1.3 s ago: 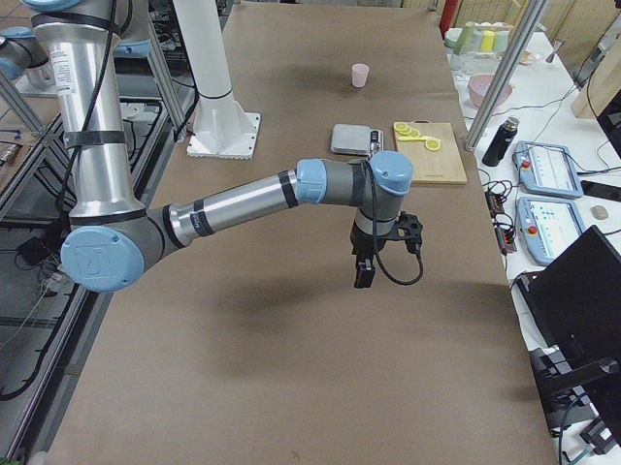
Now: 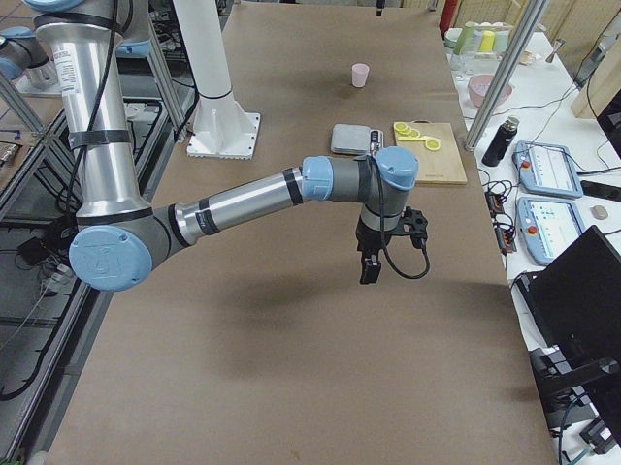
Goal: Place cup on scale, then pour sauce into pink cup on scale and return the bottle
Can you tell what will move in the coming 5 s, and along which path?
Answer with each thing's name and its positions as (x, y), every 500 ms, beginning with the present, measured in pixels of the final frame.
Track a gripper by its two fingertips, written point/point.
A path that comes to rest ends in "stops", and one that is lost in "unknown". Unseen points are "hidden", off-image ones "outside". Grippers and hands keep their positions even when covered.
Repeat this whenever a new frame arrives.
pink cup: (360, 76) (360, 76) (360, 76) (360, 76) (360, 76) (361, 76) (361, 76) (362, 82) (363, 87) (360, 98) (356, 112)
robot's left gripper: (377, 14)/(375, 22) (370, 44)/(369, 52) (364, 52)/(362, 61) (362, 58)/(361, 66) (360, 64)/(359, 70) (359, 70)/(358, 75) (359, 73)/(359, 73) (364, 72)/(364, 72) (364, 79)/(364, 80) (354, 98)/(354, 98) (353, 108)/(353, 108)
robot's right gripper: (361, 252)/(364, 283) (369, 244)/(376, 273) (372, 250)/(380, 280) (372, 249)/(380, 279) (373, 248)/(380, 277) stops

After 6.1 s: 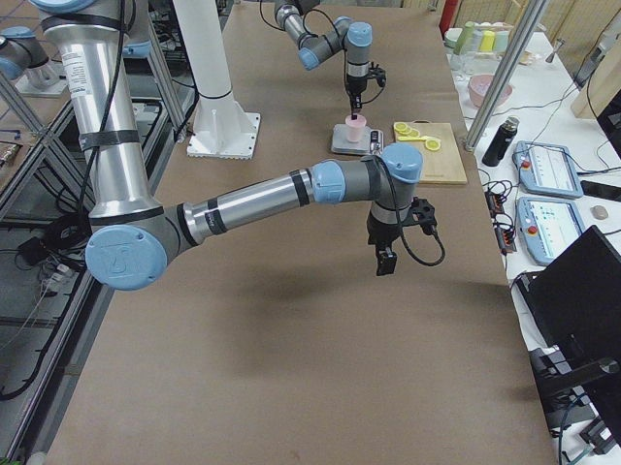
robot's left gripper: (352, 124)/(353, 124) (352, 117)/(354, 123) (358, 78)/(359, 89) (371, 47)/(371, 58) (378, 36)/(376, 46) stops
robot's right gripper: (372, 245)/(380, 274) (372, 246)/(381, 274) (375, 227)/(387, 255) (373, 205)/(389, 230) (367, 207)/(384, 230) (362, 182)/(378, 203) (354, 167)/(371, 186) (341, 161)/(358, 177) (338, 162)/(354, 177) (344, 163)/(359, 178) (349, 167)/(364, 183)

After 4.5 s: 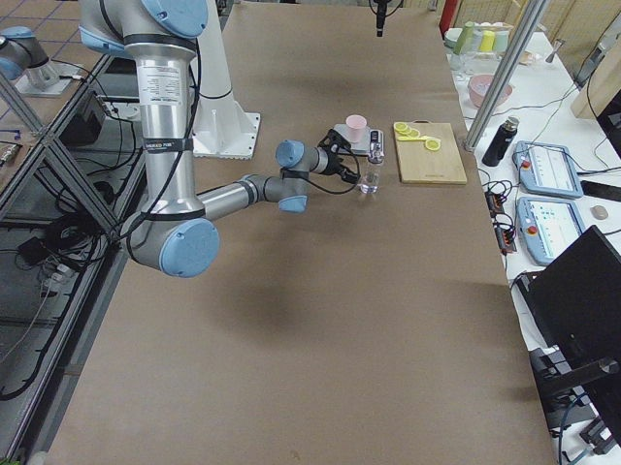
robot's right gripper: (343, 162)/(359, 177) (348, 168)/(364, 183) (350, 167)/(365, 182) (357, 168)/(371, 182) (359, 169)/(373, 183) (363, 169)/(377, 182) (365, 171)/(379, 185) (366, 172)/(379, 185) (366, 171)/(379, 183) (368, 169)/(379, 180) (369, 167)/(379, 178)

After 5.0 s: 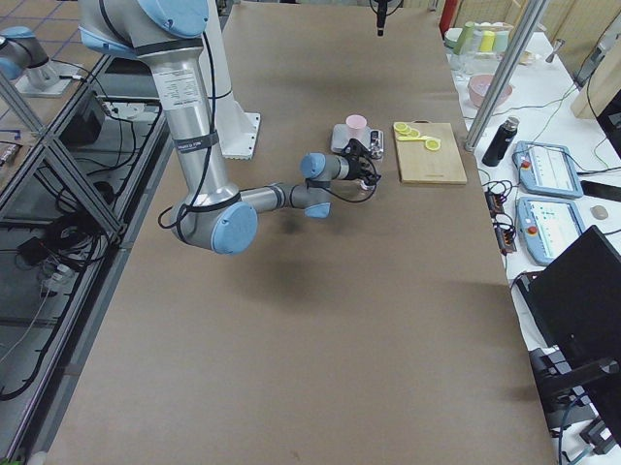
clear glass sauce bottle: (371, 170) (370, 164) (369, 158) (369, 153) (365, 146) (364, 143) (365, 141) stops
robot's left gripper: (379, 31)/(377, 42) (379, 31)/(377, 41) (380, 27)/(378, 38) (379, 18)/(374, 28) (373, 9)/(367, 18) (364, 8)/(358, 15) stops
robot's right gripper: (369, 167)/(380, 177) (371, 157)/(381, 167) (369, 150)/(380, 158) (365, 154)/(377, 159) (363, 155)/(374, 154) (360, 151)/(372, 146) (359, 150)/(371, 143) (362, 151)/(374, 143) (366, 148)/(378, 140) stops

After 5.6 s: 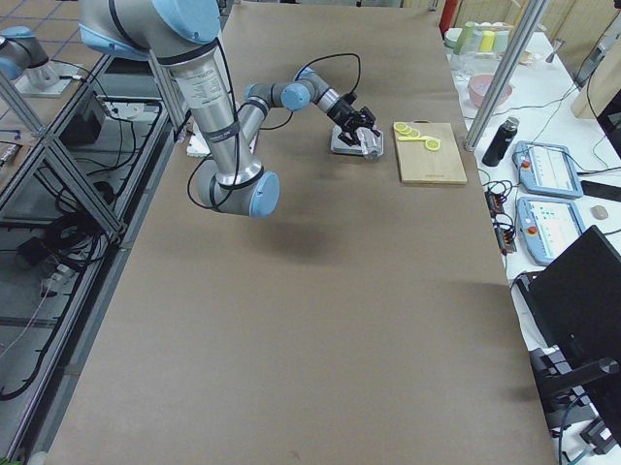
clear glass sauce bottle: (368, 139) (368, 138) (369, 136) (368, 135) (368, 133) (367, 130) (366, 127) (364, 131) (362, 137) (361, 151) (362, 162)
robot's left gripper: (361, 6)/(354, 13) (361, 6)/(354, 12) (361, 6)/(354, 12) (361, 5)/(355, 12) (362, 5)/(356, 11) (364, 4)/(358, 10) (367, 3)/(361, 9) (370, 1)/(363, 7) outside/(365, 6) stops
robot's right gripper: (368, 150)/(379, 138) (370, 151)/(381, 138) (370, 148)/(382, 136) (371, 146)/(382, 133) (370, 145)/(382, 132) (368, 143)/(379, 133) (364, 137)/(376, 132) (363, 138)/(374, 139) (358, 139)/(369, 145) (356, 148)/(365, 158) (361, 162)/(370, 173)

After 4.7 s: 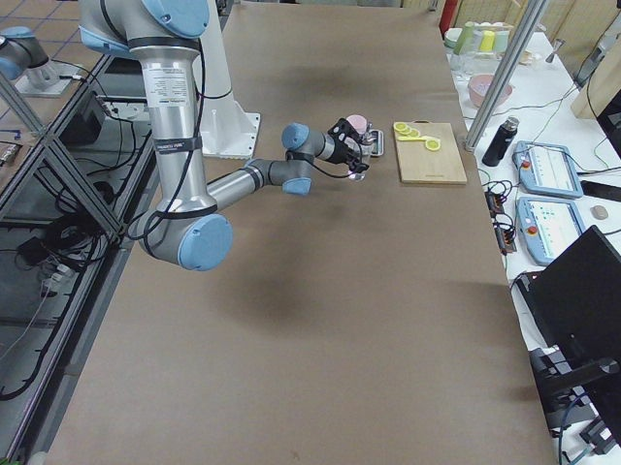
clear glass sauce bottle: (361, 158) (363, 165) (364, 171) (361, 174) (359, 176) (357, 178) stops
robot's right gripper: (359, 157)/(368, 168) (362, 165)/(371, 176) (362, 172)/(371, 183) (361, 174)/(370, 186) (357, 174)/(366, 186) (355, 177)/(364, 188) (354, 177)/(363, 188) (352, 171)/(365, 188) (353, 172)/(365, 188) (350, 174)/(362, 191) (344, 171)/(356, 187)

